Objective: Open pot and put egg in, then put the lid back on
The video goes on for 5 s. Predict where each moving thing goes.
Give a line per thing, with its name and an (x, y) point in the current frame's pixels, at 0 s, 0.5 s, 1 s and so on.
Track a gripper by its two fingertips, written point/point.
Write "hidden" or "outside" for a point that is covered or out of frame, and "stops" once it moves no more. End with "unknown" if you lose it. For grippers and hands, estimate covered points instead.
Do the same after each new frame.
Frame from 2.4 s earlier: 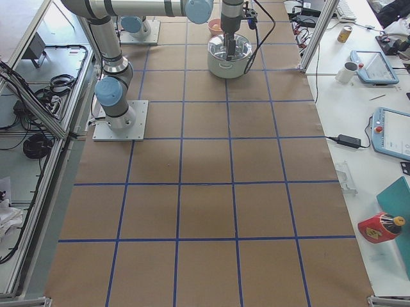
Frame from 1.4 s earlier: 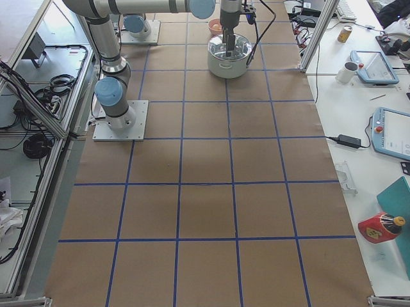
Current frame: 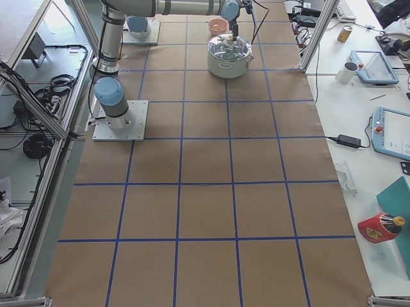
glass pot lid: (229, 47) (229, 47) (229, 46) (229, 46) (229, 45) (229, 41) (233, 46) (236, 53) (238, 60) (237, 62) (236, 64)
robot's left gripper: outside/(220, 3) (212, 5)/(225, 9) (217, 6)/(230, 10) (218, 10)/(231, 13) (216, 13)/(228, 17) (212, 17)/(224, 22) (212, 19)/(222, 24) (212, 21)/(221, 26) stops
robot's right gripper: (232, 32)/(235, 42) (233, 35)/(236, 44) (233, 36)/(236, 45) (231, 38)/(234, 46) (230, 38)/(232, 44) (231, 33)/(232, 39) (233, 31)/(235, 37) (239, 43)/(241, 50) (240, 51)/(242, 58) (239, 54)/(242, 61) (238, 55)/(241, 62)

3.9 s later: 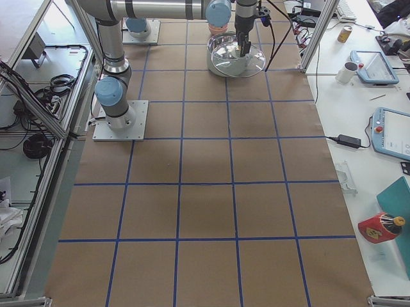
robot's left gripper: (213, 23)/(222, 27) (214, 23)/(222, 28) (214, 23)/(222, 28) (213, 25)/(221, 30) (212, 27)/(220, 31) (212, 27)/(219, 31) (212, 28)/(218, 31) (213, 28)/(218, 31) (213, 21)/(219, 24) (216, 6)/(222, 9) (217, 17)/(225, 19)

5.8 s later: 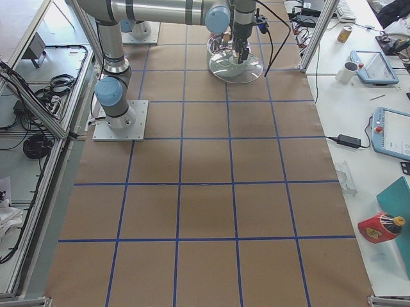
robot's left gripper: (224, 38)/(231, 40) (223, 45)/(230, 47) (225, 51)/(232, 52) (224, 53)/(231, 55) (223, 54)/(230, 56) (222, 55)/(229, 57) (221, 55)/(229, 57) (220, 52)/(234, 55) (221, 47)/(236, 50) (222, 40)/(237, 42) (220, 21)/(235, 23)

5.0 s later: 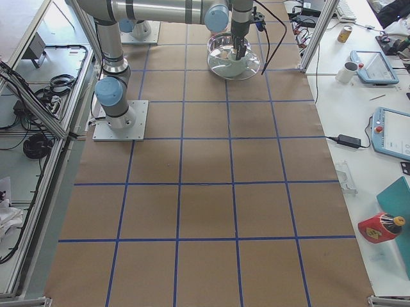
glass pot lid: (234, 63) (233, 51) (229, 46) (225, 42) (226, 42) (227, 42) stops
robot's left gripper: (220, 19)/(235, 22) outside outside outside outside outside outside outside stops
robot's right gripper: (235, 53)/(238, 60) (231, 37)/(234, 44) (227, 32)/(230, 37) (225, 34)/(228, 39) (225, 36)/(228, 41) (226, 35)/(229, 41) (228, 34)/(231, 40) (228, 36)/(231, 41) stops

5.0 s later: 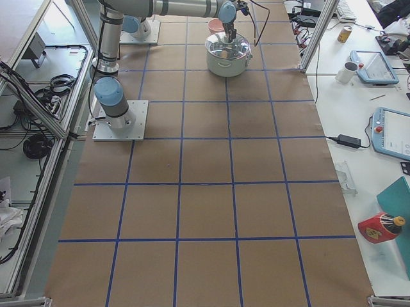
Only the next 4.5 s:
robot's right gripper: (228, 38)/(231, 43) (228, 38)/(231, 43) (229, 37)/(232, 42) (229, 37)/(232, 43) (229, 38)/(232, 43) (230, 35)/(234, 42) (229, 29)/(235, 39) (231, 34)/(233, 46) stops

